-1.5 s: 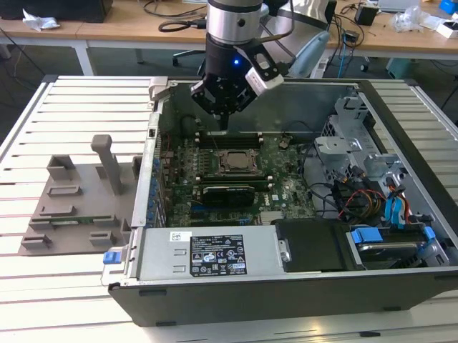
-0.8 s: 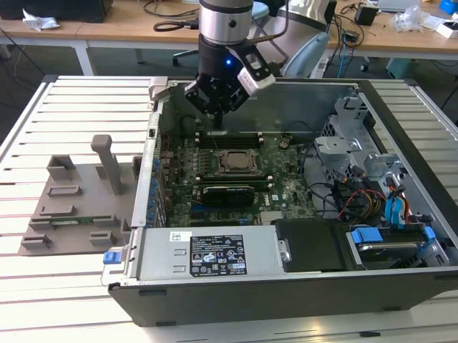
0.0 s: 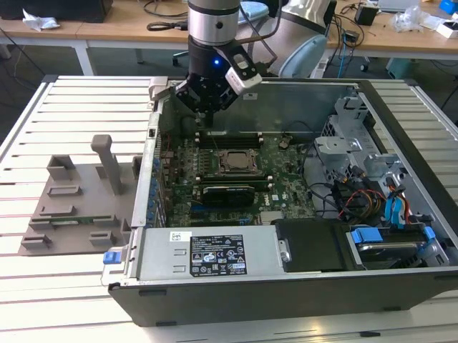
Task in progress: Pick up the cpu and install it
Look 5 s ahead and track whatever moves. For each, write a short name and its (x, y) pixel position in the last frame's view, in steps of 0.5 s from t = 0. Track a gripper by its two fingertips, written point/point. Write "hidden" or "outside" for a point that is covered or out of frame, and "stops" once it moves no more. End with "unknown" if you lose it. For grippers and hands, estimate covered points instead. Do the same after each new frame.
metal CPU socket lever: (215, 141) (215, 141) (215, 141) (215, 141) (215, 141) (216, 141) (217, 141) (217, 141) (220, 141) (230, 143) (233, 144)
gripper: (208, 126)/(208, 126) (204, 127)/(204, 127) (203, 128)/(202, 128) (203, 129)/(203, 129) (206, 130)/(206, 130) (208, 130)/(208, 130) (209, 130)/(209, 130) (212, 130)/(212, 130) (215, 131)/(215, 131) (220, 134)/(220, 134) (222, 136)/(222, 136)

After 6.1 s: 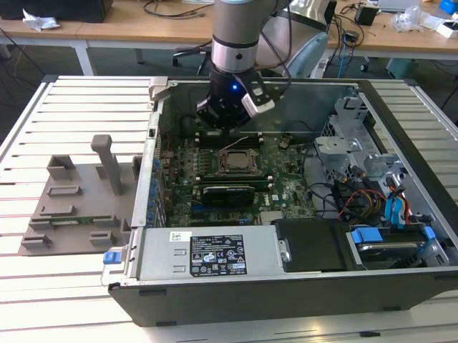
gripper: (225, 141)/(224, 141) (226, 142)/(226, 142) (227, 143)/(226, 143) (230, 145)/(230, 145) (232, 146)/(232, 146) (235, 147)/(234, 147) (236, 148)/(236, 148) (238, 148)/(237, 149) stops

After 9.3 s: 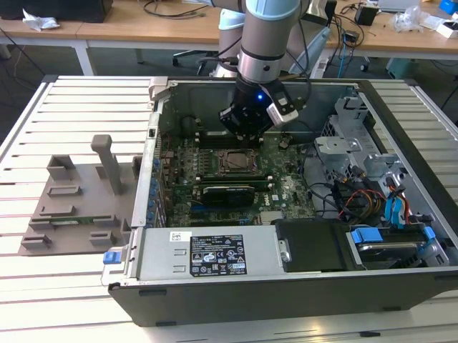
gripper: (244, 147)/(244, 147) (244, 146)/(244, 146) (244, 144)/(244, 144) (245, 141)/(244, 141) (245, 139)/(245, 139) (245, 137)/(245, 137) (246, 133)/(246, 133) (246, 129)/(246, 129) stops

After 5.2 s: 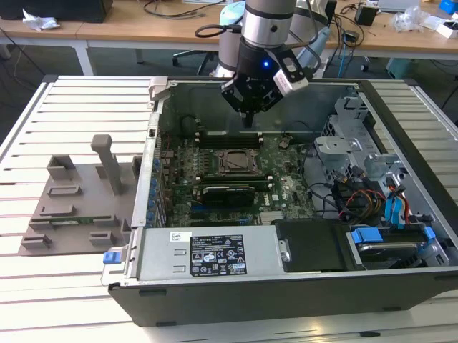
gripper: (247, 127)/(247, 127) (247, 129)/(247, 129) (248, 132)/(247, 132) (248, 134)/(247, 134) (248, 136)/(248, 136) (248, 138)/(248, 138) (248, 140)/(248, 140) (249, 142)/(248, 142) (249, 144)/(249, 144) (249, 146)/(249, 146) (249, 148)/(249, 148)

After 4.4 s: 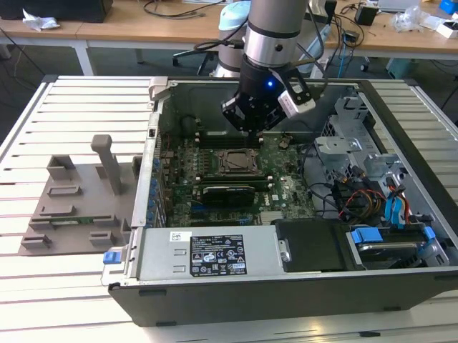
gripper: (249, 145)/(249, 145) (249, 147)/(249, 147) (250, 152)/(249, 152) (249, 157)/(249, 157) (246, 160)/(246, 160) (243, 168)/(243, 168) (239, 170)/(239, 170) (237, 172)/(237, 172) (235, 174)/(235, 174) (233, 175)/(233, 175) (231, 176)/(231, 176)

